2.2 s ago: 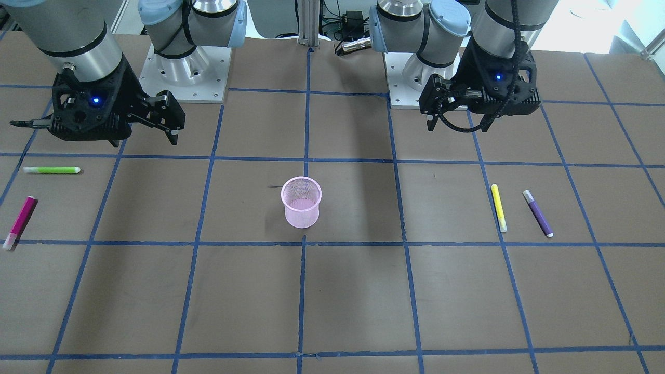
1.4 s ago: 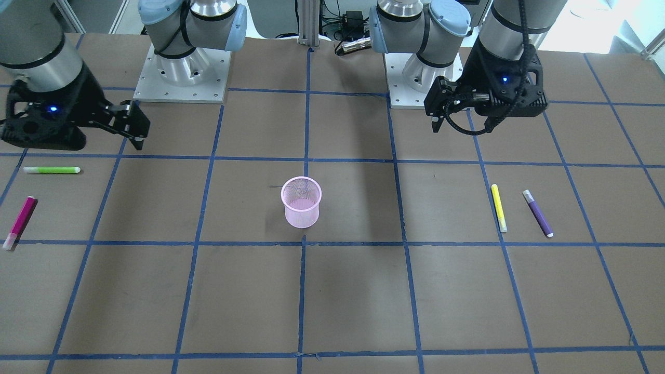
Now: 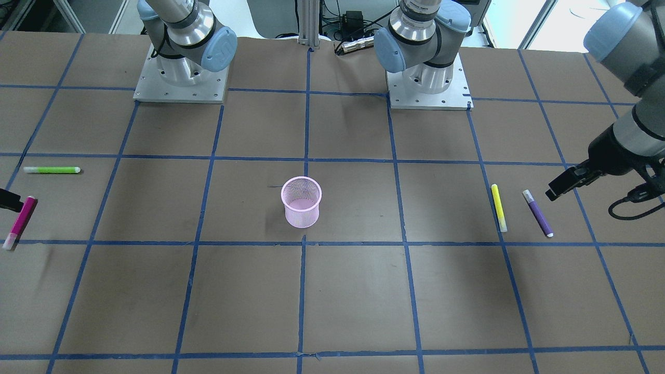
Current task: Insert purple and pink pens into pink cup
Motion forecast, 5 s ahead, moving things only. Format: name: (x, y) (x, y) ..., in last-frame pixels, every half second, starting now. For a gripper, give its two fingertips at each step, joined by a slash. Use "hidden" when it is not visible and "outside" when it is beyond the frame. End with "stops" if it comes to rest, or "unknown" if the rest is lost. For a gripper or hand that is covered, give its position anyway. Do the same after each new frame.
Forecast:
pink pen: (20, 222) (20, 222) (20, 222) (20, 222) (26, 225) (34, 230) (74, 225) (192, 197) (277, 176) (307, 165) (311, 170)
purple pen: (537, 213) (537, 213) (537, 213) (537, 213) (536, 213) (535, 212) (539, 211) (556, 210) (557, 209) (534, 211) (503, 212)
robot's left gripper: (581, 183)/(549, 197) (593, 206)/(564, 219) (581, 220)/(553, 232) (570, 229)/(544, 239) (560, 231)/(540, 238) (554, 231)/(539, 237) (550, 231)/(545, 233) (571, 231)/(566, 233) (589, 233)/(583, 235) (563, 236)/(556, 239) (521, 243)/(513, 245)
robot's right gripper: (18, 206)/outside (16, 206)/outside (36, 209)/outside (35, 212)/(5, 209) (23, 211)/(16, 210) (3, 212)/outside (86, 215)/(79, 214) (236, 185)/(231, 182) (319, 150)/(314, 147) (327, 148)/(321, 144) (322, 163)/(317, 159)

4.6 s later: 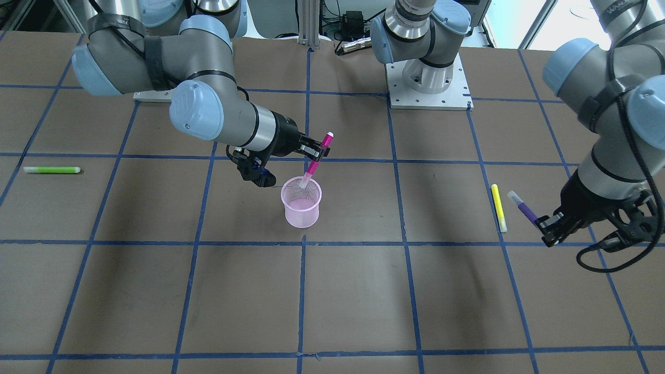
pink pen: (315, 162) (310, 172) (305, 182) (305, 191) (304, 200) stops
purple pen: (528, 211) (495, 212) (465, 213) (459, 216) (454, 219) (395, 214) (332, 208) (318, 203) (311, 197) (306, 198) (302, 201)
robot's left gripper: (554, 239)/(546, 242) (512, 242)/(504, 245) (492, 241)/(484, 244) (491, 243)/(483, 246) (482, 245)/(474, 249) (408, 243)/(399, 246) (343, 224)/(335, 227) (325, 212)/(317, 216) (320, 204)/(313, 207) stops
robot's right gripper: (326, 151)/(321, 148) (319, 167)/(314, 163) (315, 171)/(311, 167) (314, 178)/(307, 173) (288, 208)/(266, 190) (205, 214)/(172, 197) (149, 178)/(99, 167) (170, 165)/(117, 158) (173, 171)/(122, 164) (173, 172)/(121, 166) (165, 179)/(112, 172)

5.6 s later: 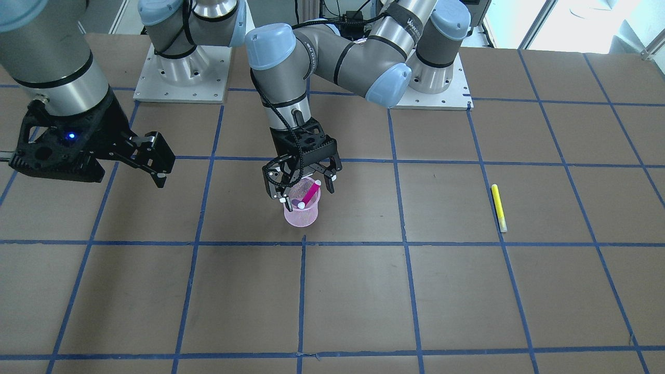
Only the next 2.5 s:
robot's left gripper: (328, 195)/(293, 210) (362, 194)/(319, 208) (429, 192)/(384, 203) (482, 163)/(435, 166) (492, 141)/(445, 142) (488, 138)/(442, 140)
robot's right gripper: (160, 183)/(104, 178) (161, 183)/(105, 177) (165, 174)/(110, 169) (165, 160)/(110, 155) stops

